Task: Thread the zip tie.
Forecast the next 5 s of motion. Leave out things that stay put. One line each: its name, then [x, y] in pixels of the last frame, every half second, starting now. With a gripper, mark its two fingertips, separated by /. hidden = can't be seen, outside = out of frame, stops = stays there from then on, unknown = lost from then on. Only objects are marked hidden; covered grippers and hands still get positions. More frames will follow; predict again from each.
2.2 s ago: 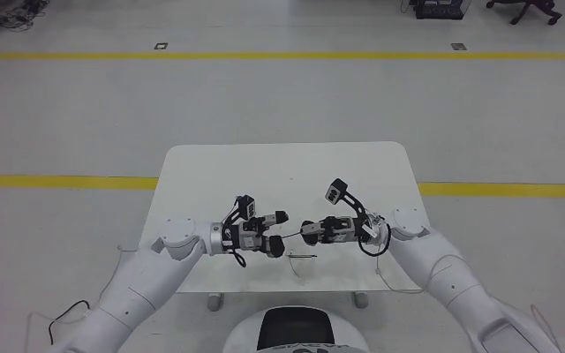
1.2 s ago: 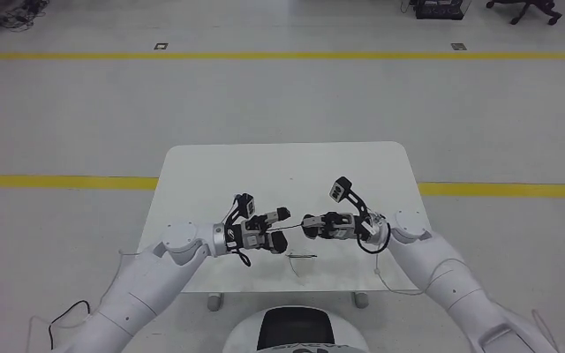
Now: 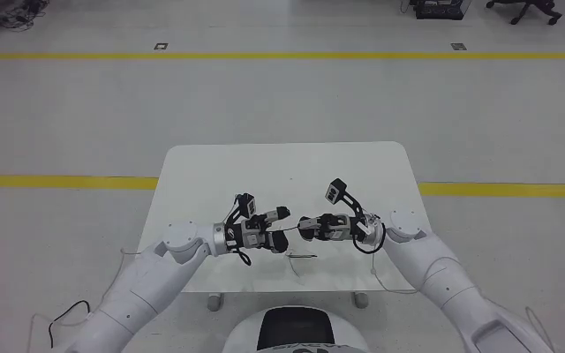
black zip tie: [282, 229] [283, 230] [283, 231] [283, 232] [283, 233] [283, 233] [283, 234] [282, 233] [277, 233] [261, 230] [251, 220]
robot's left gripper: [286, 243]/[286, 210] [286, 242]/[285, 209] [286, 241]/[284, 208] [288, 246]/[289, 214] [294, 237]/[295, 221] [295, 230]/[295, 228] [295, 232]/[296, 228] [296, 231]/[296, 231] [287, 230]/[287, 229] [274, 226]/[274, 226] [264, 216]/[264, 216]
robot's right gripper: [297, 225]/[297, 226] [298, 226]/[298, 227] [298, 227]/[297, 228] [298, 227]/[297, 227] [297, 227]/[297, 228] [298, 228]/[298, 228] [296, 230]/[296, 230] [296, 229]/[296, 229] [314, 211]/[307, 235] [318, 209]/[309, 237] [307, 208]/[310, 232]

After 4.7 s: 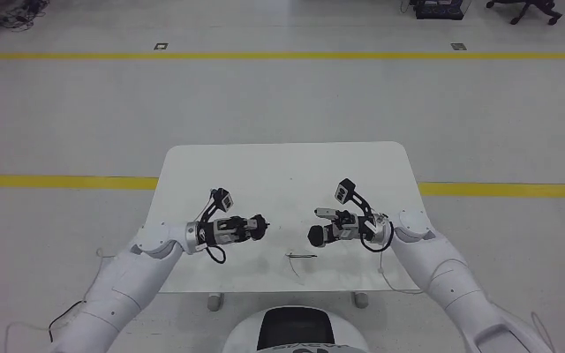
black zip tie: [252, 228] [251, 216] [250, 212] [244, 224] [236, 222] [234, 221] [226, 221] stops
robot's left gripper: [266, 224]/[266, 224] [263, 208]/[263, 208] [264, 209]/[264, 209] [256, 221]/[256, 221] [249, 218]/[249, 218] [249, 218]/[249, 218] [241, 216]/[241, 216] [236, 218]/[236, 218] stops
robot's right gripper: [318, 209]/[309, 237] [297, 213]/[311, 231] [287, 224]/[313, 231] [287, 224]/[313, 231] [278, 236]/[314, 232] [279, 244]/[317, 233] [278, 254]/[316, 236] [278, 258]/[316, 237] [280, 259]/[304, 245] [283, 264]/[301, 253] [285, 265]/[298, 257]

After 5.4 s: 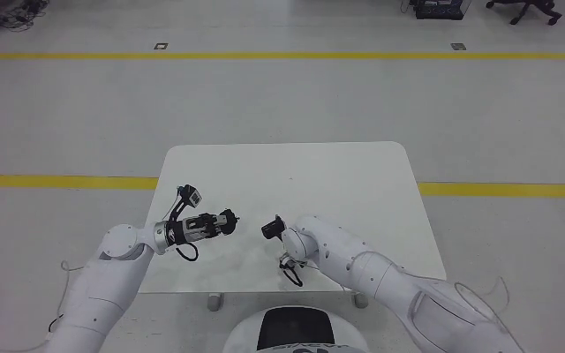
black zip tie: [222, 222] [222, 222] [222, 222] [222, 222] [222, 222] [222, 222] [223, 222] [223, 222] [223, 222] [245, 240] [247, 239]
black zip tie: [293, 267] [293, 267] [293, 267] [293, 267] [293, 267] [292, 267] [294, 260] [295, 254] [297, 247] [293, 235] [292, 229]
robot's left gripper: [236, 218]/[236, 218] [236, 218]/[236, 218] [236, 218]/[236, 218] [236, 218]/[236, 218] [236, 218]/[236, 218] [236, 218]/[236, 218] [236, 218]/[236, 218] [236, 218]/[236, 218] [237, 219]/[237, 218] [257, 235]/[257, 235] [260, 234]/[260, 234]
robot's right gripper: [285, 268]/[297, 261] [286, 266]/[296, 260] [287, 266]/[296, 260] [288, 270]/[297, 264] [294, 267]/[294, 267] [292, 264]/[293, 263] [297, 261]/[297, 260] [299, 257]/[299, 257] [295, 249]/[296, 249] [292, 236]/[292, 236] [291, 230]/[291, 230]

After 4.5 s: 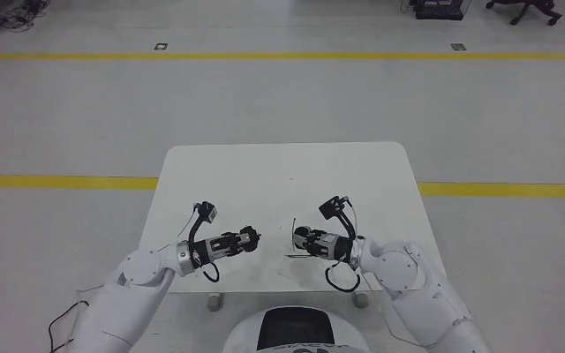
black zip tie: [245, 240] [247, 239] [258, 243] [260, 239] stops
black zip tie: [293, 235] [292, 229] [290, 222] [289, 219] [286, 215] [283, 215] [280, 215] stops
robot's left gripper: [257, 235]/[257, 235] [260, 234]/[260, 234] [271, 236]/[271, 236] [271, 231]/[271, 231] stops
robot's right gripper: [292, 236]/[292, 236] [291, 230]/[291, 230] [287, 224]/[287, 223] [287, 221]/[287, 221] [285, 216]/[285, 216] [280, 217]/[280, 217] stops

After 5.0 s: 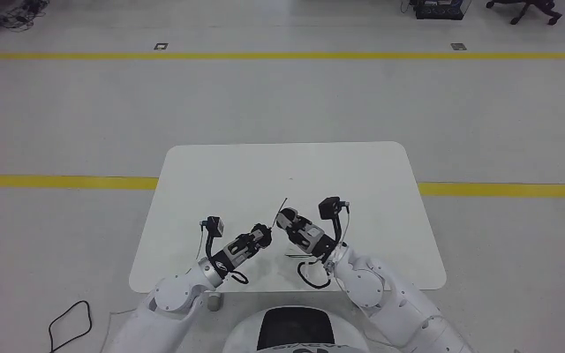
robot's right gripper: [277, 214]/[277, 214] [275, 215]/[275, 214] [274, 214]/[274, 214] [273, 216]/[273, 215] [271, 216]/[271, 216] [273, 216]/[273, 216] [276, 218]/[276, 218] [274, 221]/[274, 221] [274, 222]/[274, 222] [278, 231]/[301, 217] [285, 227]/[300, 223]

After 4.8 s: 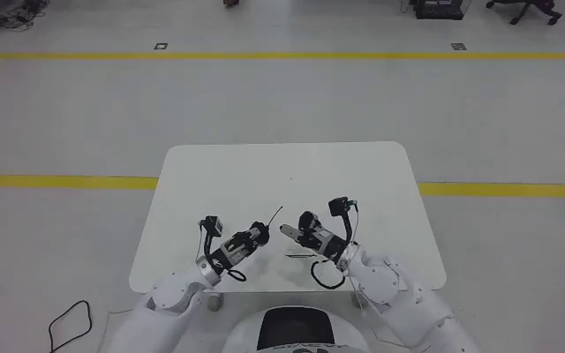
black zip tie: [255, 237] [254, 237] [252, 238] [251, 238] [257, 239] [263, 240] [267, 239] [267, 239] stops
robot's left gripper: [266, 227]/[266, 226] [264, 229]/[264, 229] [260, 226]/[260, 225] [261, 229]/[261, 229] [270, 233]/[270, 233] [273, 232]/[272, 232] [277, 228]/[276, 228] [278, 229]/[277, 228] [280, 230]/[280, 229] stops
robot's right gripper: [281, 228]/[302, 217] [287, 232]/[295, 231] [303, 222]/[298, 234] [315, 226]/[296, 249] [321, 216]/[295, 251] [316, 209]/[289, 248] [318, 208]/[287, 248] [300, 217]/[282, 243] [292, 223]/[282, 237] [287, 228]/[284, 233] [287, 227]/[285, 231]

